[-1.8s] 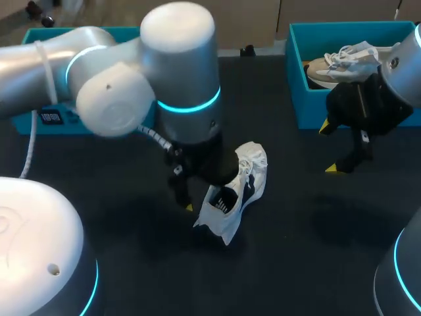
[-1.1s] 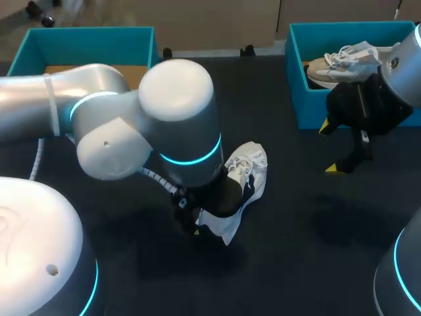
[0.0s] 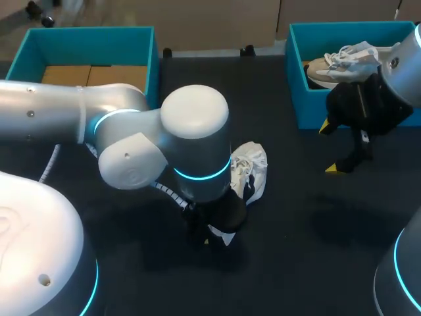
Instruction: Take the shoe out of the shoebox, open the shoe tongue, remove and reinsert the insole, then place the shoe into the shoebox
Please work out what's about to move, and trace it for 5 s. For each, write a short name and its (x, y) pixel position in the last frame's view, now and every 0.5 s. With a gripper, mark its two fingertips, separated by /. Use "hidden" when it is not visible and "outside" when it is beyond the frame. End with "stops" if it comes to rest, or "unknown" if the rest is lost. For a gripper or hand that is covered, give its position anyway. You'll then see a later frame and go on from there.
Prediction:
white sneaker with black logo: (234, 191) (235, 175) (227, 159) (209, 139) (195, 109) (179, 92) (154, 76) (117, 60) (79, 47) (53, 40) (44, 36)
robot's left gripper: (218, 223)/(204, 241) (210, 223)/(206, 228) (196, 203)/(191, 209) (171, 177)/(166, 182) (157, 143)/(151, 147) (146, 132)/(140, 137) (118, 110)/(112, 114) (81, 93)/(75, 97) (37, 74)/(30, 78) (12, 71)/(6, 74) (9, 65)/(3, 69)

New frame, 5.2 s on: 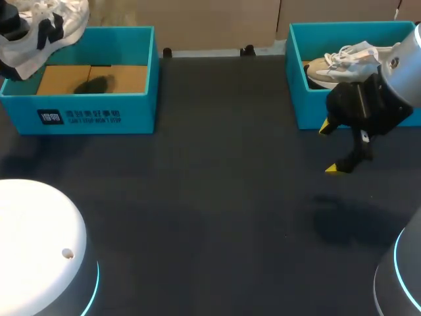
white sneaker with black logo: (39, 34) (28, 27) (31, 26) (33, 28) (43, 34) (54, 38) (60, 41) (62, 45) (65, 50) (75, 61) (79, 71)
robot's left gripper: (1, 63)/outside outside (0, 51)/outside (0, 51)/outside outside (2, 47)/outside outside outside (9, 48)/(2, 48) (22, 59)/(15, 58) (29, 70)/(23, 69)

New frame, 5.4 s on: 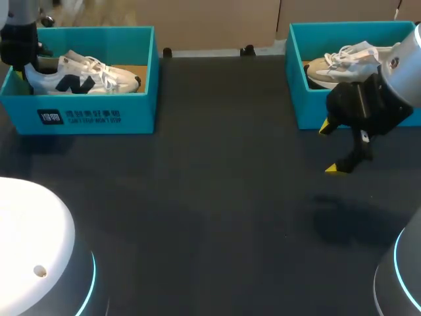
white sneaker with black logo: (82, 78) (83, 85) (84, 92) (84, 96) stops
robot's left gripper: (31, 78)/(24, 77) (31, 87)/(25, 86) (34, 96)/(28, 96) (35, 102)/(29, 101) (40, 105)/(28, 103) (43, 99)/(25, 97) (44, 83)/(16, 81) (40, 64)/(9, 66) (35, 50)/outside stops
robot's right gripper: (330, 171)/(324, 136) (330, 171)/(324, 136) (330, 171)/(324, 136) (330, 171)/(324, 136) (330, 171)/(324, 136) (330, 171)/(324, 136) (330, 171)/(324, 136) (330, 171)/(324, 136) (335, 160)/(330, 125) (360, 117)/(360, 85) (379, 87)/(377, 57)

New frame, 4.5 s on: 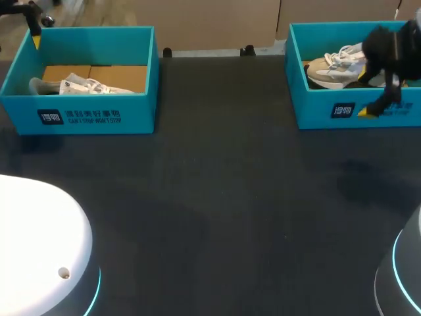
robot's right gripper: (360, 117)/(360, 85) (379, 87)/(377, 57) (381, 85)/(383, 55) (381, 57)/(397, 36) (378, 47)/(408, 37) (378, 38)/(412, 39) (383, 37)/(416, 37) (391, 35)/outside (390, 34)/outside (393, 35)/outside (391, 42)/outside

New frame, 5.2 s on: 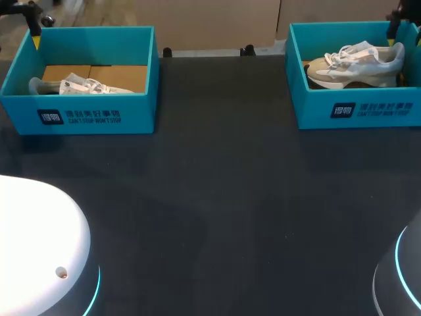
beige and white sneaker: (357, 67) (357, 67) (357, 67) (357, 67) (356, 69) (360, 56) (366, 36) (368, 25) (366, 23) (357, 29) (344, 38)
robot's right gripper: (392, 45)/(416, 44) (395, 49)/(410, 49) (393, 56)/(406, 55) (395, 59)/(407, 58) (398, 58)/(402, 58) (406, 47)/(409, 47) (415, 24)/(419, 23) outside outside (414, 13)/(418, 12) (404, 17)/(408, 16)

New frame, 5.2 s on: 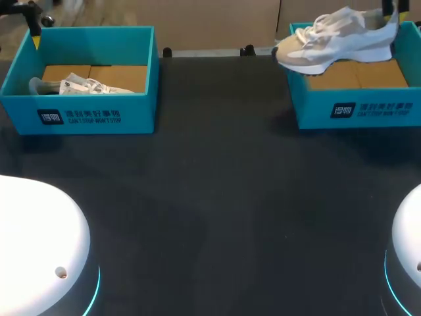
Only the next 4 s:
beige and white sneaker: (338, 41) (307, 65) (276, 88) (258, 103) (255, 105) (242, 112) (220, 123) (202, 134) (197, 137)
robot's right gripper: (395, 22)/(399, 21) (368, 37)/(372, 36) (336, 62)/(340, 61) (317, 79)/(321, 78) (316, 80)/(321, 79) (308, 86)/(313, 85) (283, 100)/(287, 100) (263, 111)/(268, 110) (260, 112)/(264, 111)

